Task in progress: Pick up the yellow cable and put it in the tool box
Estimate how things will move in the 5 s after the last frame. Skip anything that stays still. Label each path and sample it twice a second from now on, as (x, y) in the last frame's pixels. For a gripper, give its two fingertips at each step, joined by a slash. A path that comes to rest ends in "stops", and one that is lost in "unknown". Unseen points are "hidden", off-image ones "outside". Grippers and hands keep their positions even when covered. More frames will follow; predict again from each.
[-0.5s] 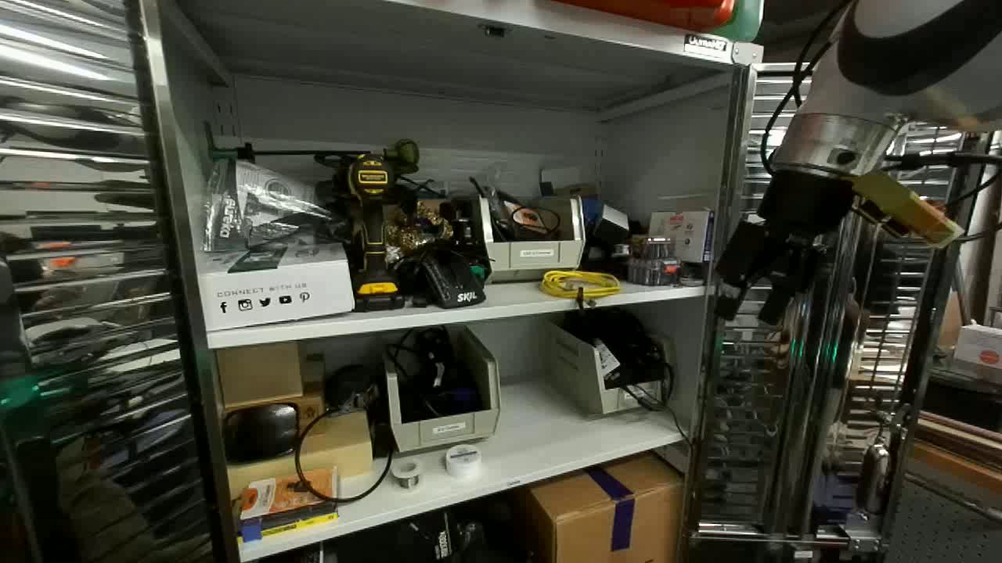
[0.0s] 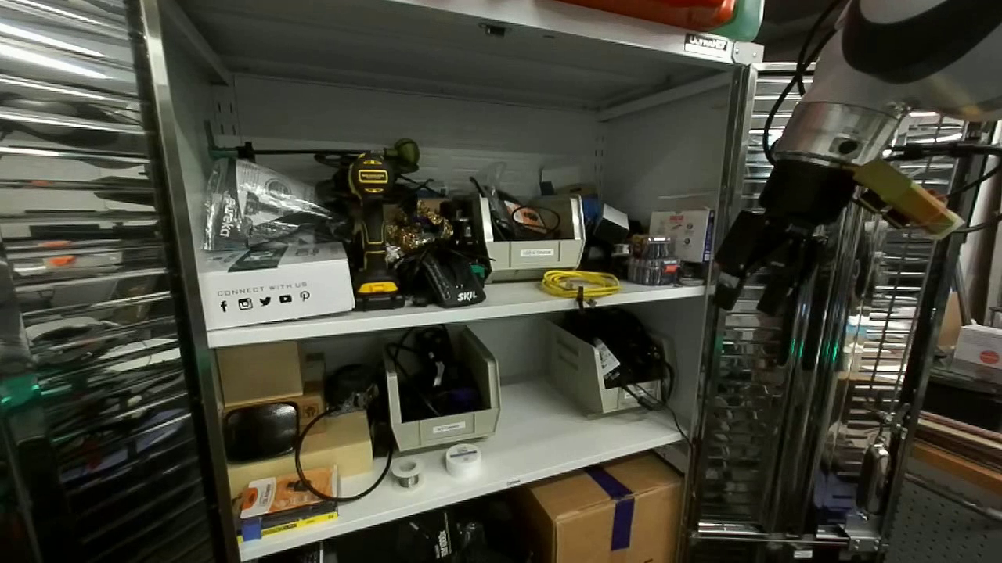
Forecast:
coiled yellow cable: (581, 283) (581, 283) (581, 283) (582, 284) (583, 285) (584, 287) (585, 285) (585, 265) (586, 195) (564, 163) (525, 190)
gripper: (763, 314)/(722, 310) (758, 319)/(717, 315) (724, 311)/(678, 299) (667, 296)/(623, 280) (630, 302)/(589, 290) (627, 298)/(609, 295) (622, 298)/(616, 298) (624, 266)/(618, 266) (628, 195)/(622, 194) (598, 165)/(593, 163) (549, 196)/(544, 194)

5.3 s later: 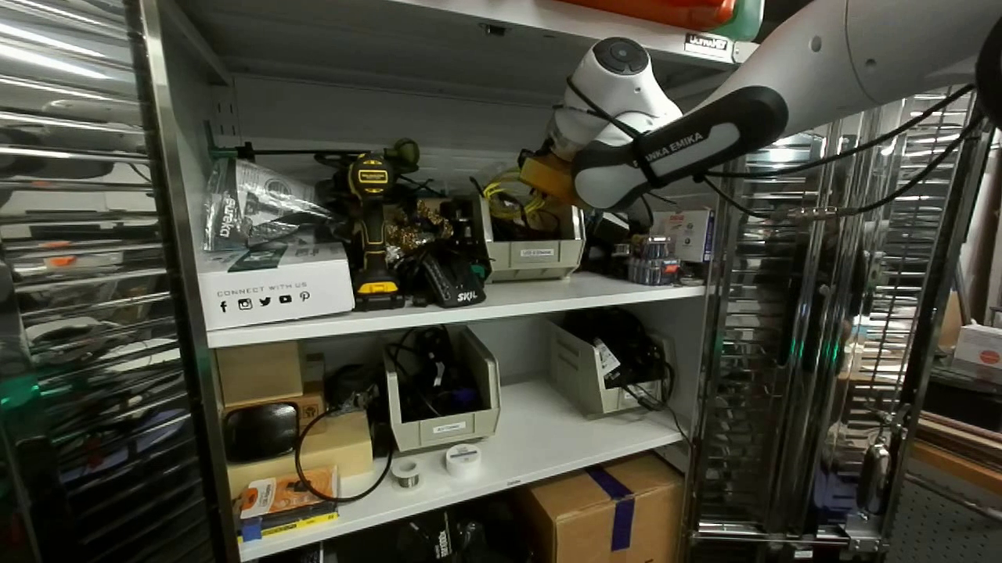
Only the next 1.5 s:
gripper: (543, 195)/(533, 191) (551, 192)/(517, 180) (571, 217)/(527, 207) (594, 247)/(545, 238)

